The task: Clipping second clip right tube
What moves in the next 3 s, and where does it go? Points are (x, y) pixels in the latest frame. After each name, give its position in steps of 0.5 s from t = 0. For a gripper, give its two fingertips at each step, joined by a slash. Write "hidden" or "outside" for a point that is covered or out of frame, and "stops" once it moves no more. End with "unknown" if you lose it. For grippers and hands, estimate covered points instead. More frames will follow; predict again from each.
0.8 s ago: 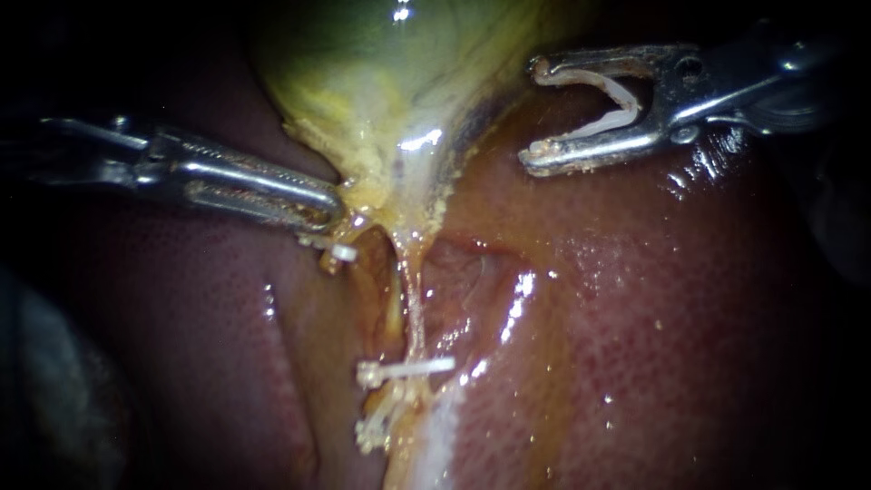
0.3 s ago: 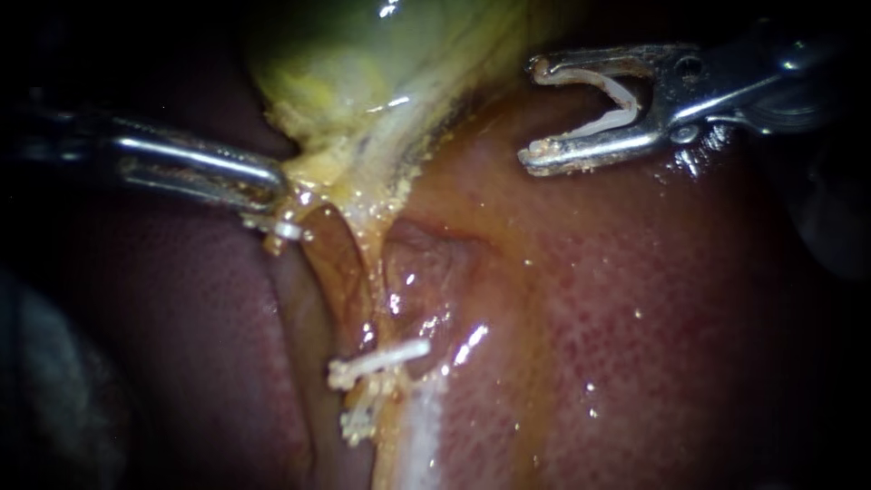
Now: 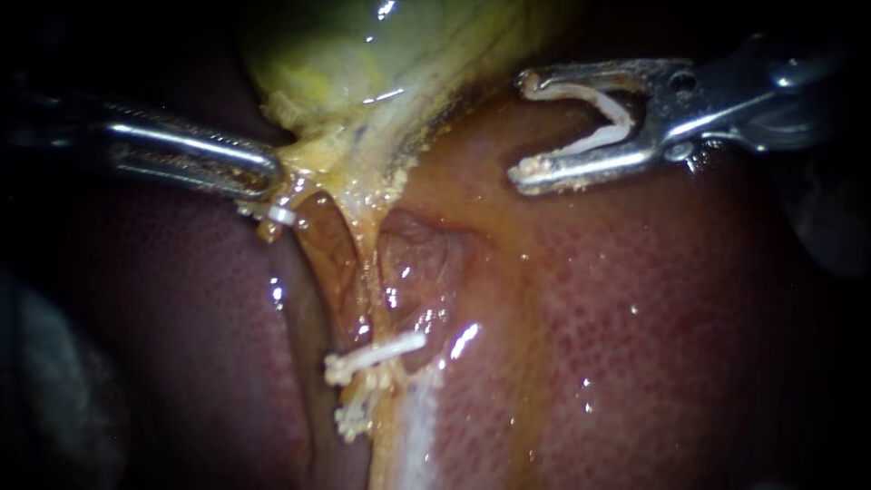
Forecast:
white surgical clip: (587, 120) (509, 236) (432, 305) (381, 345) (354, 365) (338, 364) (335, 358)
thin tissue tube: (376, 305) (376, 305) (376, 305) (365, 308) (350, 310) stops
closed white clip: (376, 354) (376, 354) (376, 354) (367, 364) (352, 377) (342, 381) (339, 380)
right gripper: (521, 83)/(512, 177) (453, 201)/(438, 287) (384, 274)/(359, 354) (331, 317)/(311, 396) (299, 344)/(286, 408) (280, 355)/(270, 393) (274, 359)/(268, 377)

